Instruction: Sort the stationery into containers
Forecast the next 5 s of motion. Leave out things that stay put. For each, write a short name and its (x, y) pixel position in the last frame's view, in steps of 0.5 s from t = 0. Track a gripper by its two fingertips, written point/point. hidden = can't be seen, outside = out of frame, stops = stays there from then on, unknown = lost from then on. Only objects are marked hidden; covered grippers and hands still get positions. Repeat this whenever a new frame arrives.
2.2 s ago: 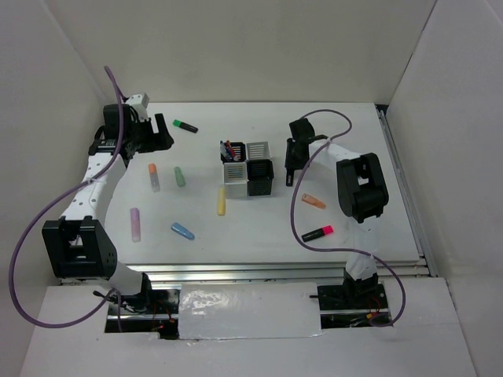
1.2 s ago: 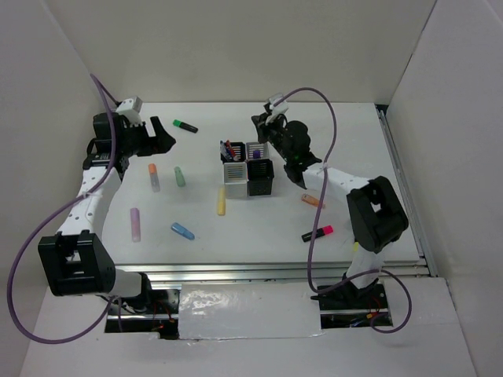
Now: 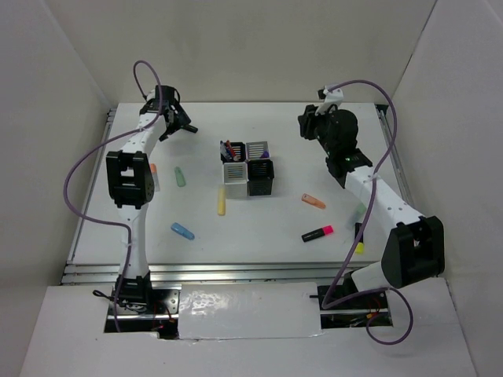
black highlighter with green cap: (186, 126) (186, 126) (186, 125) hidden hidden hidden hidden (179, 132) (170, 154) (167, 172) (167, 172)
robot's left gripper: (168, 136)/(185, 125) (180, 124)/(197, 116) (184, 123)/(198, 116) (177, 122)/(191, 116) (189, 124)/(205, 121) (184, 125)/(200, 124) (179, 126)/(192, 126) (179, 131)/(185, 131) (163, 166)/(169, 166) (159, 176)/(174, 176) (166, 164)/(176, 164)
robot's right gripper: (300, 116)/(308, 115) (301, 128)/(308, 127) (304, 133)/(310, 132) (304, 133)/(309, 133) (303, 137)/(309, 136) (306, 137)/(311, 137) (306, 137)/(311, 137) (306, 139)/(310, 139) (307, 140)/(309, 140) (308, 147)/(311, 146) (307, 149)/(309, 148)

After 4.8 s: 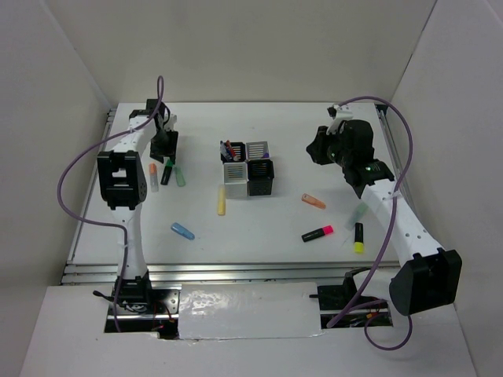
black highlighter with green cap: (167, 172) (167, 172) (171, 137) (234, 126) (257, 132) (258, 148) (260, 156) stops
robot's left gripper: (164, 163)/(174, 163) (166, 166)/(173, 166) (170, 133)/(177, 133) (237, 100)/(243, 103) (260, 123)/(265, 125) (258, 126)/(264, 129) (253, 125)/(264, 133) (308, 205)/(314, 216) (317, 232)/(324, 243) (312, 229)/(320, 241) (312, 230)/(316, 236)
robot's right gripper: (307, 148)/(310, 147) (306, 149)/(309, 149) (309, 148)/(311, 147) (327, 149)/(329, 149) (323, 166)/(340, 165) (319, 190)/(334, 189) (326, 191)/(342, 192) (343, 182)/(358, 186) (359, 167)/(374, 174) stops

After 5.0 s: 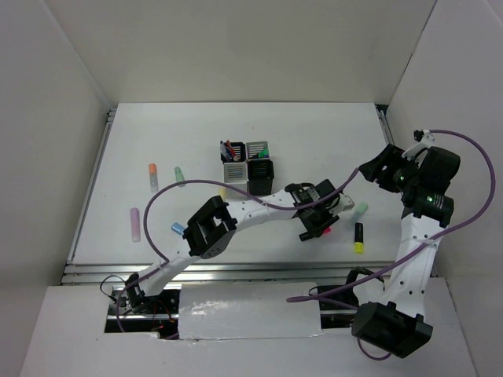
black highlighter with pink cap: (315, 233) (281, 242) (271, 244) (274, 227) (272, 187) (252, 137) (257, 134) (259, 152) (259, 156) stops
robot's left gripper: (314, 230)/(317, 236) (273, 241)/(277, 250) (272, 241)/(275, 249) (273, 239)/(276, 246) (264, 157)/(271, 162) (245, 124)/(251, 127) (257, 130)/(262, 133) (253, 130)/(264, 137) (203, 81)/(215, 88) (105, 160)/(121, 163) (110, 210)/(129, 211)
robot's right gripper: (361, 166)/(375, 173) (359, 167)/(373, 173) (359, 167)/(372, 173) (358, 167)/(372, 172) (356, 163)/(369, 169) (356, 163)/(368, 170) (356, 167)/(368, 173) (356, 167)/(369, 174) (354, 168)/(367, 173) (320, 180)/(334, 179) (320, 191)/(335, 187)

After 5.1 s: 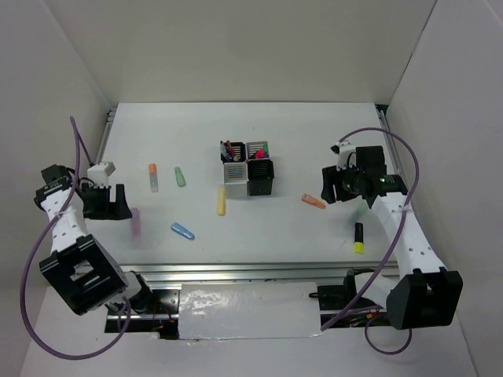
pastel lilac highlighter: (135, 225) (135, 225) (135, 225) (135, 225) (136, 225) (142, 217) (180, 163) (253, 146) (264, 149) (263, 158) (266, 166)
robot's left gripper: (110, 213)/(131, 214) (108, 203)/(127, 207) (108, 223)/(127, 222) (126, 218)/(144, 218) (131, 215)/(144, 213) (137, 218)/(144, 217) (181, 143)/(186, 145) (259, 136)/(262, 141) (268, 140)/(270, 145) (267, 149)/(270, 155) (264, 150)/(270, 164)
robot's right gripper: (322, 196)/(337, 191) (330, 204)/(345, 199) (332, 206)/(347, 201) (333, 208)/(348, 203) (340, 205)/(355, 202) (341, 205)/(357, 202) (345, 194)/(361, 192) (350, 193)/(366, 193) (356, 202)/(373, 202) (361, 214)/(376, 214) (364, 234)/(378, 233)

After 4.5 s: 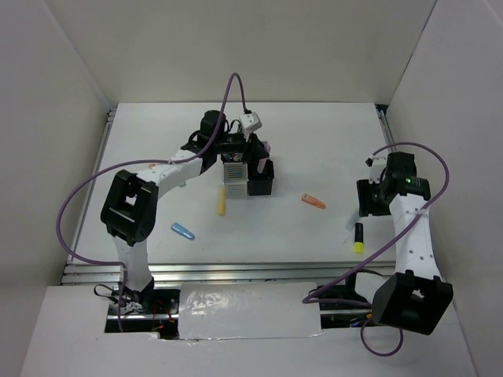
pastel lilac highlighter: (263, 158) (265, 166) (267, 172) stops
black highlighter with yellow cap: (358, 238) (358, 238) (358, 238) (357, 233) (355, 226) (349, 204) (312, 188) (286, 184) (285, 184) (284, 183) (282, 162)
robot's left gripper: (267, 149)/(270, 155) (264, 150)/(270, 164) (262, 141)/(271, 157) (252, 133)/(262, 148) (245, 125)/(257, 139) (245, 129)/(252, 149) (277, 182)/(268, 201) (282, 196)/(270, 206) (292, 201)/(282, 208) (292, 202)/(289, 204) (291, 199)/(288, 202)
robot's right gripper: (361, 214)/(376, 214) (364, 234)/(378, 233) (359, 239)/(374, 239) (357, 235)/(368, 235) (355, 232)/(362, 232) (346, 191)/(352, 191) (298, 183)/(303, 184) (282, 181)/(287, 181) (281, 182)/(287, 182) (279, 184)/(285, 184) (285, 153)/(304, 155)

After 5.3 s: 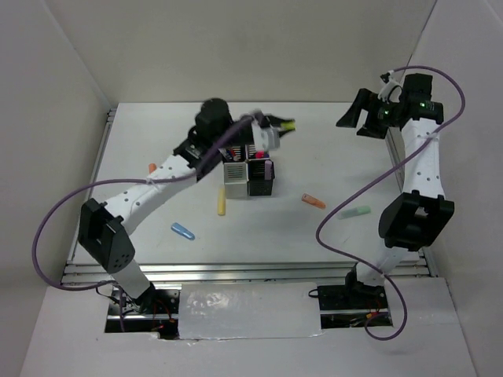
black highlighter with yellow cap: (281, 126) (261, 115) (255, 122) (255, 136) (257, 145) (259, 151) stops
pastel green translucent highlighter: (354, 213) (354, 213) (354, 213) (354, 213) (354, 213) (354, 213) (354, 213) (354, 213) (351, 212) (345, 187) (320, 145)
robot's left gripper: (294, 122)/(295, 129) (256, 98)/(258, 101) (260, 110)/(262, 113) (262, 122)/(264, 125) (261, 127)/(264, 131) (260, 125)/(265, 133) (247, 95)/(257, 106) (234, 95)/(246, 107) (229, 104)/(242, 115) (225, 107)/(238, 117) (194, 100)/(217, 110)
robot's right gripper: (337, 125)/(355, 132) (342, 159)/(362, 167) (350, 170)/(370, 179) (351, 174)/(372, 183) (351, 185)/(373, 194) (351, 200)/(372, 210) (358, 204)/(375, 215) (357, 206)/(370, 213) (356, 202)/(362, 205) (348, 179)/(354, 182) (326, 125)/(332, 126)

